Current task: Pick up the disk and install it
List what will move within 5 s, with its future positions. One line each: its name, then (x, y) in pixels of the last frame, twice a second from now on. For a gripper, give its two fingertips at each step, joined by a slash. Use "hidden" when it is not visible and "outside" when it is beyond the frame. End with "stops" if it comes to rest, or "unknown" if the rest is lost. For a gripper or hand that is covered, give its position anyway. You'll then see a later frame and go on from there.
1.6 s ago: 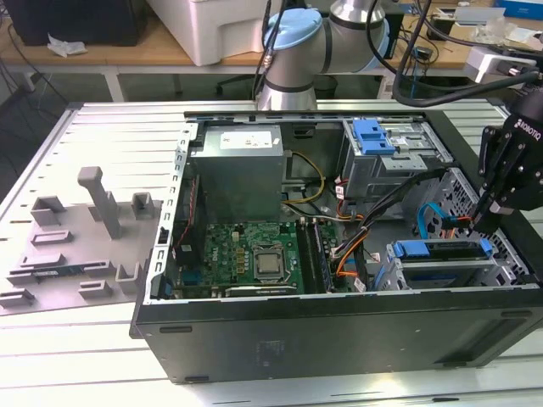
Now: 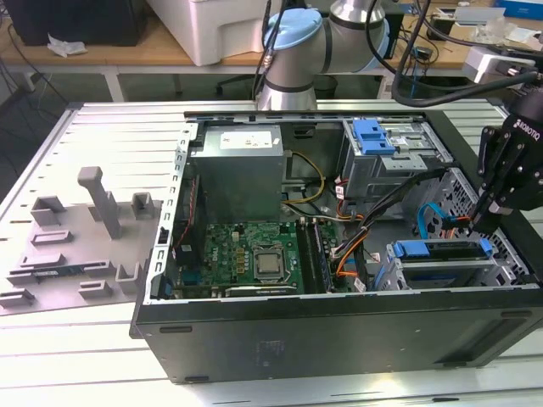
black cable connector with orange wires: (456, 223) (455, 223) (454, 222) (454, 222) (453, 222) (452, 222) (451, 222) (449, 222) (447, 223) stops
gripper: (483, 218)/(485, 222) (480, 219)/(482, 222) (481, 218)/(484, 222) (481, 217)/(484, 220) (477, 217)/(480, 220) (479, 217)/(482, 221) (478, 218)/(481, 221) (472, 218)/(475, 221) (469, 218)/(472, 221) (465, 218)/(468, 221) (463, 218)/(466, 221)

